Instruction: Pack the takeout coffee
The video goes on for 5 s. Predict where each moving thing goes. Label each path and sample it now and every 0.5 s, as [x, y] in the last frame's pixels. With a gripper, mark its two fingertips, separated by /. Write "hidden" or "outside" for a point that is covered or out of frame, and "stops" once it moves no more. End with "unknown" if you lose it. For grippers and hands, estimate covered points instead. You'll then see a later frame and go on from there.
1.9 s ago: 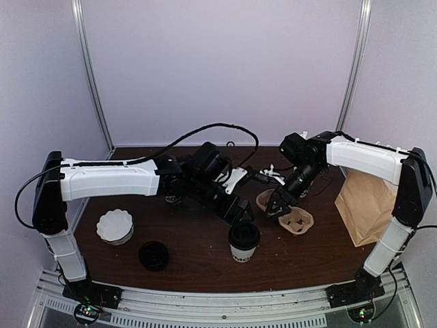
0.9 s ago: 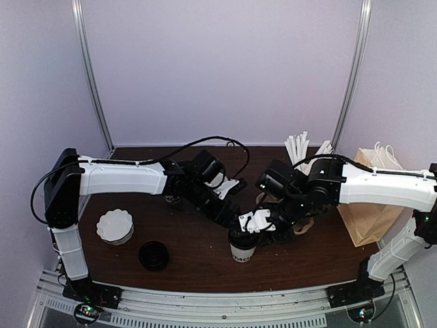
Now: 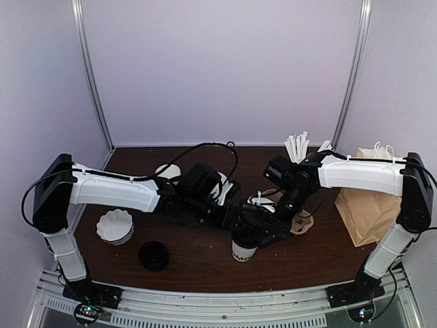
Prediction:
white coffee cup with black lid: [245, 241] [242, 236] [242, 236] [242, 236] [242, 236] [241, 235] [240, 233] stops
robot's left gripper: [234, 226]/[248, 227] [227, 224]/[242, 226] [225, 224]/[240, 226] [226, 224]/[241, 226] [227, 224]/[241, 226] [227, 224]/[241, 227] [220, 217]/[237, 221] [215, 220]/[232, 224] [212, 228]/[224, 229] [214, 226]/[225, 226] [217, 227]/[227, 226]
robot's right gripper: [260, 247]/[263, 237] [256, 225]/[261, 217] [259, 223]/[264, 217] [257, 231]/[261, 228] [257, 235]/[262, 233] [257, 235]/[262, 232] [254, 220]/[260, 215] [261, 222]/[266, 218] [258, 221]/[262, 219] [257, 222]/[261, 221] [256, 223]/[260, 222]

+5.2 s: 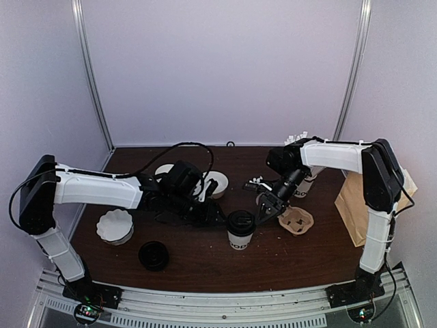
white coffee cup with black lid: [240, 230] [240, 230] [240, 230] [240, 230] [240, 230] [242, 230] [238, 227] [201, 214] [150, 200] [134, 194] [136, 190]
robot's left gripper: [217, 224]/[227, 223] [217, 225]/[226, 224] [214, 214]/[228, 217] [220, 195]/[238, 208] [234, 203]/[249, 225] [235, 210]/[247, 229] [237, 211]/[248, 228] [191, 185]/[206, 200] [133, 185]/[151, 192] [122, 179]/[140, 181] [125, 174]/[144, 175]
robot's right gripper: [257, 225]/[261, 224] [258, 225]/[262, 225] [254, 213]/[258, 212] [271, 199]/[274, 193] [285, 205]/[288, 191] stops

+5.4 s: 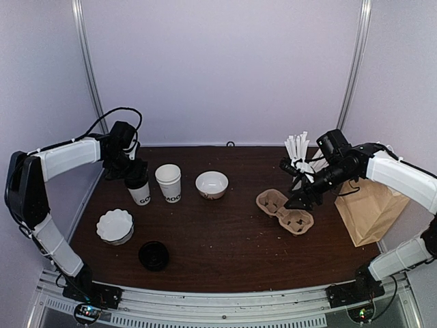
brown paper bag with white handles: [374, 195] [374, 195] [374, 195] [374, 195] [374, 195] [374, 195] [374, 195] [372, 193] [384, 177] [364, 166] [356, 146]
robot's left gripper: [126, 176]/[146, 177] [122, 150]/[143, 150] [195, 150]/[211, 163] [190, 161]/[204, 177] [190, 161]/[204, 177] [193, 164]/[206, 180] [194, 169]/[207, 184] [194, 158]/[208, 172] [191, 146]/[206, 157] [165, 135]/[181, 149] [155, 141]/[172, 156]
robot's right gripper: [286, 207]/[288, 193] [291, 185]/[294, 171] [351, 130]/[363, 122] [391, 151]/[405, 149] [390, 166]/[404, 163] [387, 169]/[399, 166] [395, 160]/[398, 159] [401, 148]/[401, 148] [409, 114]/[409, 114] [399, 90]/[399, 90] [401, 43]/[401, 43]

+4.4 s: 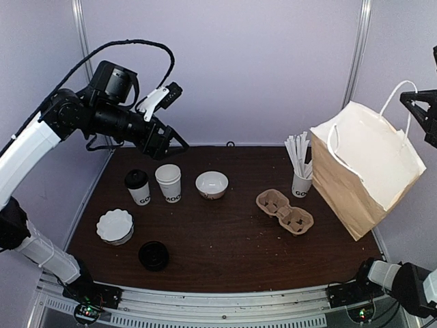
brown paper bag with white handles: [365, 169] [359, 146] [334, 146] [276, 172] [234, 210] [236, 213] [240, 211] stops
robot's left gripper: [171, 136]/[188, 148] [155, 141]/[172, 156] [158, 145]/[175, 161] [154, 153]/[171, 170] [151, 155]/[169, 173] [149, 148]/[165, 168] [204, 138]/[215, 157] [227, 144]/[233, 159] [238, 159]/[241, 167] [239, 162]/[242, 169] [240, 168]/[241, 170]
robot's right gripper: [401, 96]/[401, 96] [400, 46]/[400, 46] [368, 58]/[368, 58] [283, 107]/[283, 107] [243, 149]/[243, 149] [245, 162]/[245, 162] [246, 156]/[249, 146] [250, 148]/[250, 147] [247, 146]/[247, 146] [246, 149]/[246, 149] [246, 150]/[246, 150]

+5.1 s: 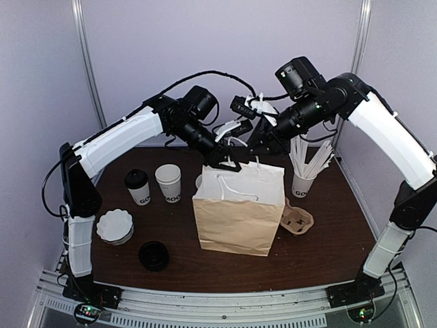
brown paper bag with white handles: [238, 208] [226, 208] [213, 213] [213, 209] stops
cardboard cup carrier: [285, 212] [285, 212] [285, 212] [285, 212] [285, 212] [285, 212] [285, 212] [285, 212] [285, 213] [286, 212] [291, 195]
robot's left gripper: [239, 170]/[240, 171] [216, 169]/[216, 169] [205, 175]/[205, 175] [203, 171]/[203, 171] stops
robot's right gripper: [247, 152]/[249, 146] [304, 162]/[310, 154] [300, 198]/[305, 192] [284, 211]/[289, 203] [282, 212]/[287, 205] [282, 215]/[287, 208] [284, 216]/[288, 210] [284, 215]/[289, 207] [284, 216]/[289, 209] [285, 217]/[288, 211] [290, 201]/[293, 196]

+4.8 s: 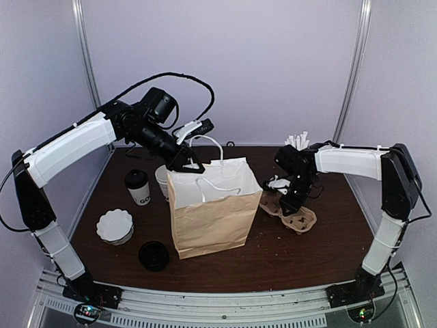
brown paper bag with white handles: [212, 208] [219, 205] [233, 208] [245, 212] [246, 211] [245, 212] [243, 213] [242, 215] [246, 213] [247, 213] [257, 213]
cardboard cup carrier: [287, 211] [298, 164] [269, 145] [241, 139] [239, 171] [242, 178] [245, 183] [249, 189] [250, 192] [251, 195] [260, 195]
robot's left gripper: [203, 171]/[203, 171] [206, 168]/[206, 168] [219, 166]/[219, 166] [235, 171]/[235, 171] [235, 173]/[235, 173] [234, 178]/[234, 178] [233, 176]/[235, 179] [213, 152]/[222, 160] [189, 134]/[204, 143] [183, 136]/[199, 145] [194, 154]/[207, 160]
robot's right gripper: [286, 214]/[290, 209] [300, 170]/[303, 165] [288, 120]/[290, 115] [245, 146]/[245, 140] [244, 179]/[243, 173] [248, 179]/[247, 172] [253, 197]/[252, 189] [248, 197]/[248, 189] [251, 200]/[251, 192] [251, 205]/[252, 198] [261, 203]/[261, 195]

